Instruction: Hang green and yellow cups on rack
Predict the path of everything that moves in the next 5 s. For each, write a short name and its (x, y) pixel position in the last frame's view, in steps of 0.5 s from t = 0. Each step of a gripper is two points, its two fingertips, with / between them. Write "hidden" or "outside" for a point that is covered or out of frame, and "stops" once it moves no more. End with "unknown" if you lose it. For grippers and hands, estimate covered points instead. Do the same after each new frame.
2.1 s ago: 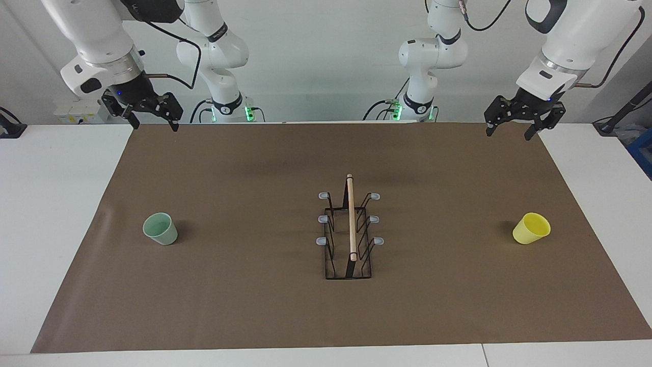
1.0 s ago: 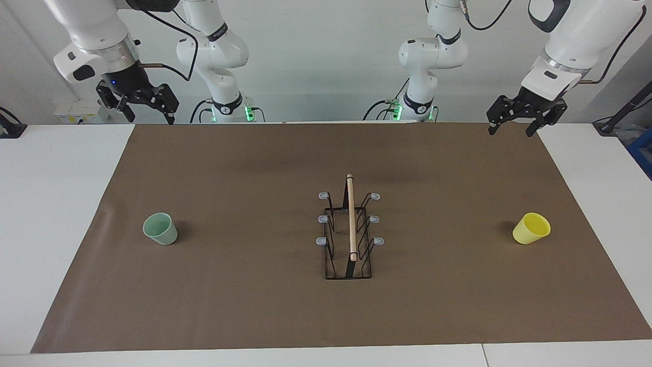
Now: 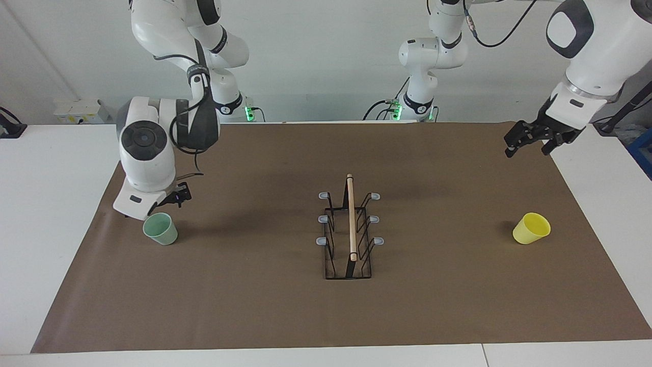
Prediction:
green cup: (160, 228) (160, 228) (160, 228) (160, 228) (160, 228) (159, 228) (158, 226) (157, 214) (176, 208) (202, 201) (228, 197)
robot's left gripper: (512, 155)/(546, 153) (539, 198)/(568, 191) (552, 220)/(569, 206) (566, 242)/(568, 221) (569, 249)/(557, 225) (562, 240)/(542, 217) (551, 235)/(529, 214) (544, 239)/(520, 219) (537, 245)/(512, 225) (535, 247)/(511, 227) (535, 246)/(517, 232)
robot's right gripper: (141, 216)/(176, 206) (157, 236)/(173, 211) (173, 238)/(177, 211) (172, 240)/(174, 215) (163, 244)/(167, 220) (158, 244)/(162, 221) (158, 242)/(163, 225) (158, 230)/(168, 214) (167, 216)/(182, 200) (195, 214)/(212, 198) (225, 210)/(244, 193)

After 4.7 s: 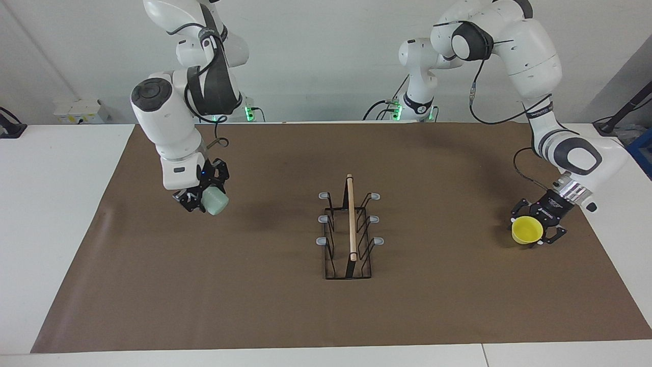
green cup: (211, 199) (237, 195) (263, 192) (285, 181) (303, 173) (314, 174) (314, 181) (316, 182) (323, 183) (329, 184) (328, 188)
yellow cup: (528, 229) (534, 217) (541, 205) (537, 192) (508, 182) (481, 176) (454, 177) (426, 179) (411, 179) (397, 179) (389, 189)
robot's left gripper: (531, 247)/(511, 230) (544, 244)/(524, 230) (555, 227)/(537, 213) (546, 212)/(532, 197) (523, 202)/(513, 187) (483, 196)/(482, 181) (459, 197)/(467, 184) (420, 193)/(434, 184) (406, 192)/(421, 184) (397, 192)/(414, 185) (392, 204)/(408, 196)
robot's right gripper: (204, 210)/(222, 194) (238, 211)/(257, 193) (264, 214)/(282, 193) (284, 196)/(300, 176) (306, 187)/(322, 167) (315, 188)/(330, 167) (311, 194)/(327, 175) (318, 193)/(333, 175) (327, 196)/(341, 178) stops

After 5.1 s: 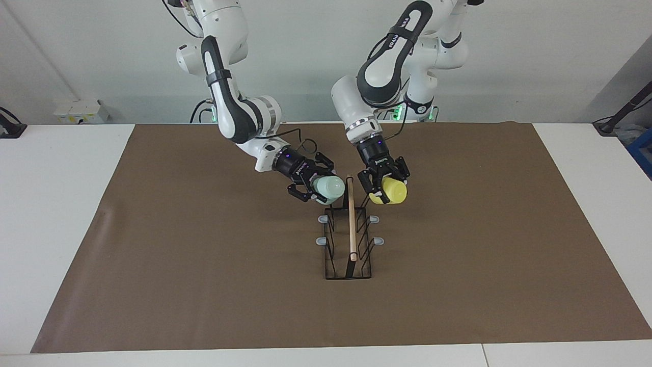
green cup: (328, 189) (327, 198) (327, 203) stops
yellow cup: (388, 191) (378, 193) (374, 194) (370, 202) stops
robot's left gripper: (390, 204)/(406, 197) (381, 208)/(396, 201) (375, 206)/(391, 199) (372, 205)/(392, 197) (372, 201)/(395, 193) (383, 206)/(409, 194) (417, 212)/(448, 197) (445, 196)/(483, 189) (482, 171)/(519, 173) (487, 142)/(522, 145) (481, 133)/(516, 136)
robot's right gripper: (328, 200)/(341, 183) (329, 207)/(342, 190) (323, 209)/(341, 186) (303, 212)/(324, 190) (267, 216)/(290, 197) (223, 222)/(247, 203) (178, 222)/(202, 199) (143, 215)/(172, 193) (131, 210)/(165, 192) (168, 190)/(203, 179) (162, 143)/(200, 141)

